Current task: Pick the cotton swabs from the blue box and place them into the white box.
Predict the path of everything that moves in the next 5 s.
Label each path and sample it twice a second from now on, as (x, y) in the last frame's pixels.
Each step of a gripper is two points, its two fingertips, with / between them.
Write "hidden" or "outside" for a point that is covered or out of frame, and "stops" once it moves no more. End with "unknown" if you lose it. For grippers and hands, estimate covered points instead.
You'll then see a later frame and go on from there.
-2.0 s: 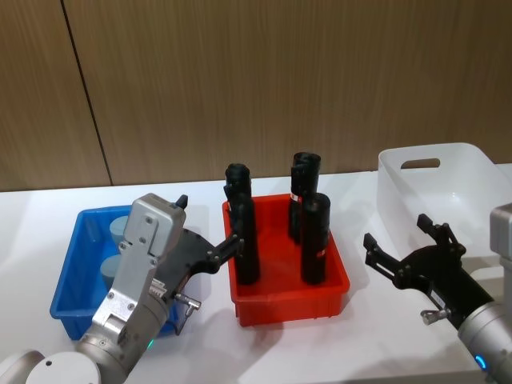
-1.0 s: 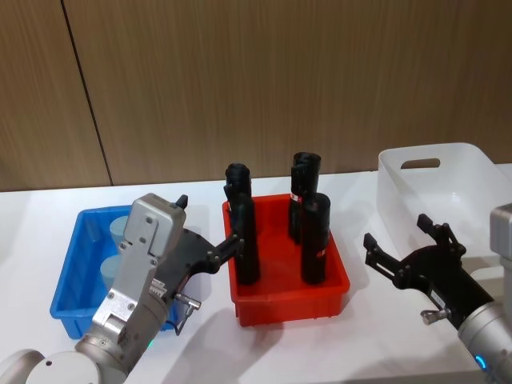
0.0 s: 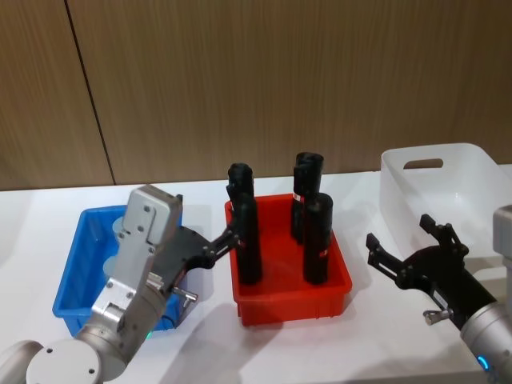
cotton swab jar with blue lid: (122, 280) hidden hidden (122, 280) (122, 280) (122, 280) (122, 280) (136, 255) (151, 230) (166, 206) (219, 184)
left gripper: (178, 197)/(238, 226) (148, 203)/(206, 223) (121, 223)/(177, 233) (100, 240)/(154, 246) (89, 254)/(142, 260) (86, 256)/(138, 259) (88, 259)/(135, 262) (107, 233)/(150, 240) (127, 207)/(165, 218) (146, 181)/(180, 196) (201, 154)/(238, 174)

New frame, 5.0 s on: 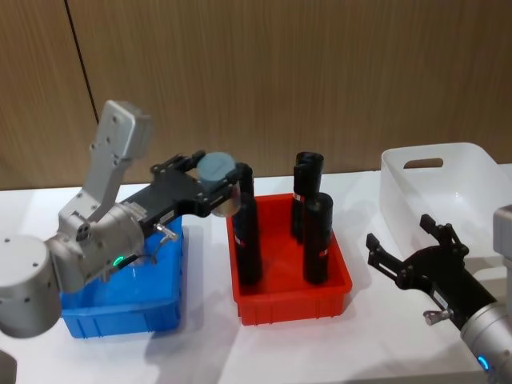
cotton swab jar with blue lid: (219, 184) (261, 182) (290, 177) (300, 175) (304, 174) (307, 174) (308, 174) (305, 174) stops
left gripper: (201, 154)/(238, 174) (246, 149)/(277, 171) (278, 143)/(304, 166) (287, 140)/(313, 163) (292, 139)/(318, 162) (296, 139)/(321, 162) (296, 139)/(321, 162) (295, 139)/(320, 162) (294, 138)/(319, 162) (292, 138)/(319, 163) (288, 137)/(323, 166)
right gripper: (370, 236)/(425, 217) (370, 236)/(425, 217) (368, 236)/(422, 217) (360, 235)/(413, 213) (342, 228)/(393, 201) (328, 226)/(372, 187) (307, 209)/(352, 180) (290, 204)/(333, 174) (280, 198)/(322, 171) (281, 191)/(319, 175) (283, 189)/(318, 172)

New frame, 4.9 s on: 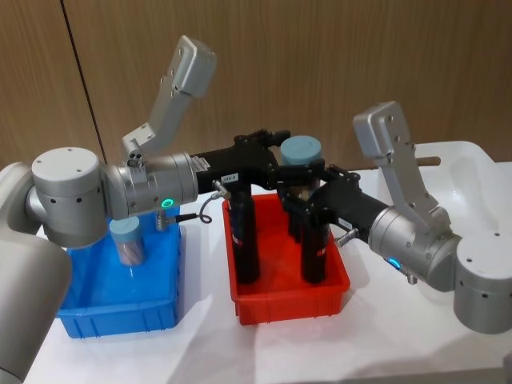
cotton swab jar with blue lid: (302, 171) (307, 171) (348, 170) (418, 166) (448, 204) (478, 242) (489, 259) (489, 260) (491, 261) hidden (488, 260)
left gripper: (288, 137)/(322, 166) (289, 138)/(323, 166) (290, 138)/(324, 166) (291, 138)/(326, 166) (290, 138)/(324, 166) (289, 138)/(323, 166) (288, 138)/(322, 167) (285, 141)/(320, 170) (267, 154)/(306, 186) (239, 170)/(285, 198) (218, 181)/(266, 210)
right gripper: (282, 189)/(318, 172) (287, 189)/(322, 173) (327, 186)/(364, 174) (395, 177)/(436, 171) (419, 176)/(464, 170) (443, 176)/(491, 169) (453, 174)/(503, 167) (449, 176)/(500, 168) (432, 190)/(484, 179) (406, 207)/(458, 193) (379, 227)/(433, 210)

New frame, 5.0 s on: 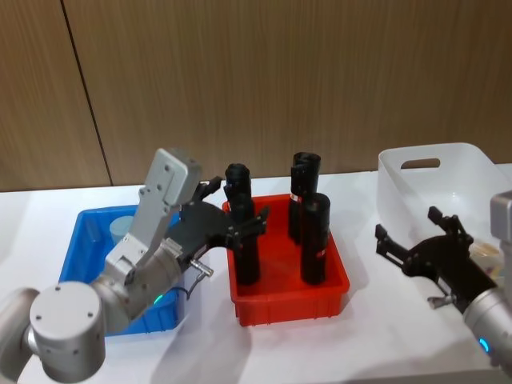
left gripper: (218, 181)/(266, 210) (195, 192)/(248, 231) (188, 196)/(242, 235) stops
right gripper: (379, 227)/(433, 210) (368, 236)/(422, 217) (369, 236)/(422, 217) (364, 235)/(416, 215) (356, 233)/(404, 212) (348, 231)/(393, 209) (337, 229)/(376, 206) (327, 227)/(362, 202) (321, 223)/(352, 198) (319, 220)/(348, 193) (316, 218)/(344, 191)

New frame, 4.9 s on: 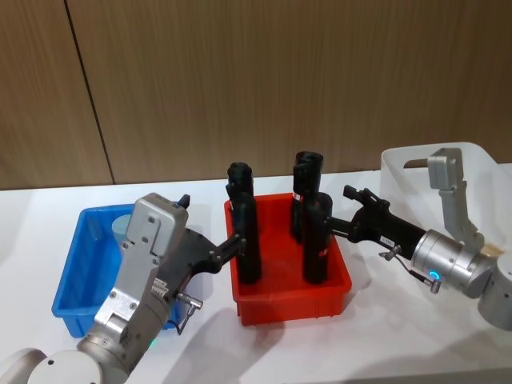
cotton swab jar with blue lid: (488, 260) (488, 260) (488, 260) (488, 260) (488, 260) hidden (488, 260) (488, 260) (488, 260) (488, 260) (504, 258)
black roll of bags: (315, 238) (315, 238) (315, 238) (315, 238) (317, 234) (324, 206) (346, 185) (392, 170) (448, 160) (475, 161) (450, 217)
right gripper: (318, 218)/(346, 190) (311, 221)/(336, 192) (302, 223)/(325, 196) (297, 216)/(319, 198) (304, 211)/(324, 197) (319, 187)/(340, 170) (343, 168)/(365, 150) (386, 154)/(411, 136) (437, 142)/(469, 127) (464, 143)/(498, 127) (469, 131)/(510, 121)

